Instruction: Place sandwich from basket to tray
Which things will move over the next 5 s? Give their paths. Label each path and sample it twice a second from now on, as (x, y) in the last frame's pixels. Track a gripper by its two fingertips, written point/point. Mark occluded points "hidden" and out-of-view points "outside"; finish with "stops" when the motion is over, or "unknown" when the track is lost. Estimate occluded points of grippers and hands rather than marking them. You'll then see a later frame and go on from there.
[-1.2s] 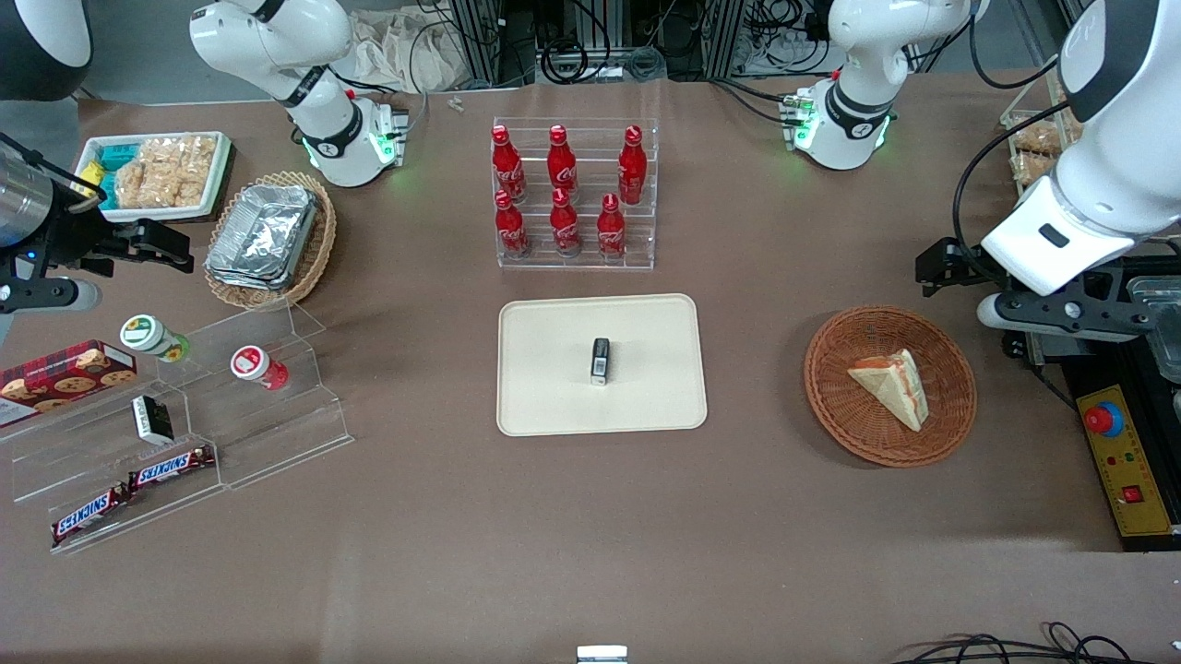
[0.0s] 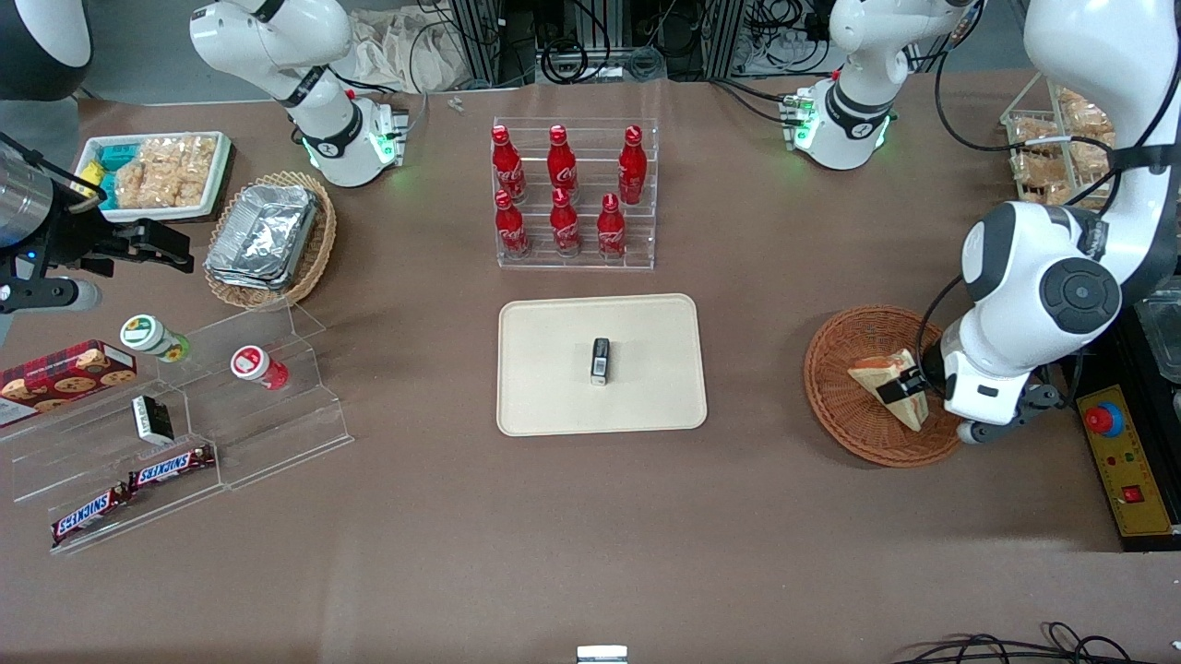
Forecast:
gripper: (889, 399)/(937, 373) (904, 407)/(935, 371) (900, 401)/(928, 365) (889, 403)/(905, 378) (904, 405)/(913, 391) (915, 363)/(924, 354) (757, 347)/(770, 345) (661, 371)/(672, 372) (661, 367)/(670, 368) (649, 378)/(690, 380) (700, 371)/(762, 365)

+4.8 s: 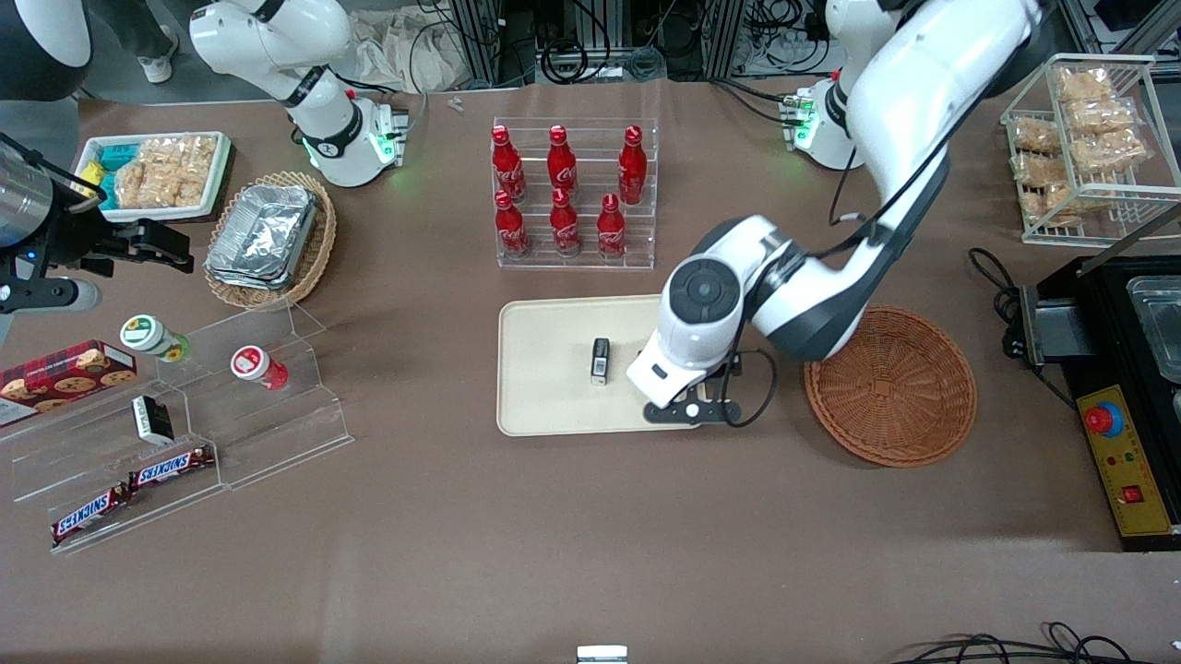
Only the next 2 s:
gripper: (658, 380)/(714, 379) (771, 341)/(839, 337) (866, 324)/(939, 319) (962, 327)/(1036, 328) unknown

